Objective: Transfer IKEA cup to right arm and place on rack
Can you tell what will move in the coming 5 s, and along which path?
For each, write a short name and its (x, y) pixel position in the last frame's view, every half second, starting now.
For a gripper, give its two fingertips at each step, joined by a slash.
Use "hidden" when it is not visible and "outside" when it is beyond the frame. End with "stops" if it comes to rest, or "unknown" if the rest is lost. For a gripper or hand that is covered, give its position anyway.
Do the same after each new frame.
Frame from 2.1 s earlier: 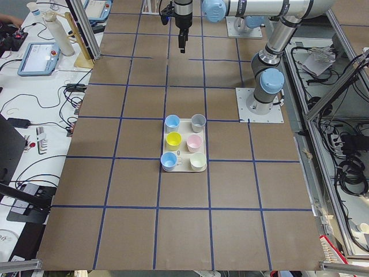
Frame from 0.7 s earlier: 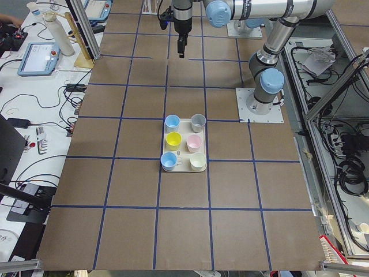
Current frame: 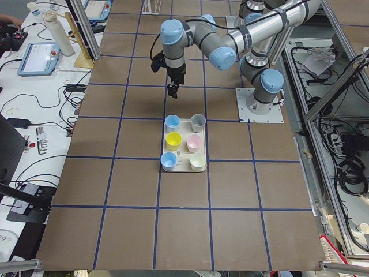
light blue cup: (172, 124) (172, 124) (172, 124) (172, 124) (172, 124) (173, 120) (173, 114) (173, 108) (174, 95) hidden hidden
robot's left gripper: (175, 97)/(182, 84) (172, 113)/(178, 103) (169, 119)/(174, 112) (166, 125)/(171, 118) (168, 131)/(173, 124) (168, 130)/(173, 123) (170, 129)/(172, 126) (171, 117)/(171, 117) (174, 89)/(174, 88) (179, 53)/(179, 52) (183, 20)/(183, 20)

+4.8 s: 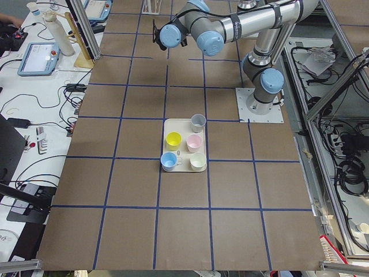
robot's left gripper: (182, 33)/(182, 33) (181, 6)/(181, 5) outside outside outside outside outside outside outside (183, 24)/(177, 6) (183, 51)/(180, 36)

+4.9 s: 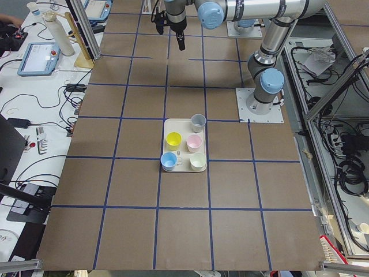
robot's left gripper: (182, 49)/(180, 34) (182, 50)/(181, 37) (186, 50)/(187, 39) (185, 51)/(188, 40) (186, 51)/(188, 40) (186, 51)/(187, 39) stops

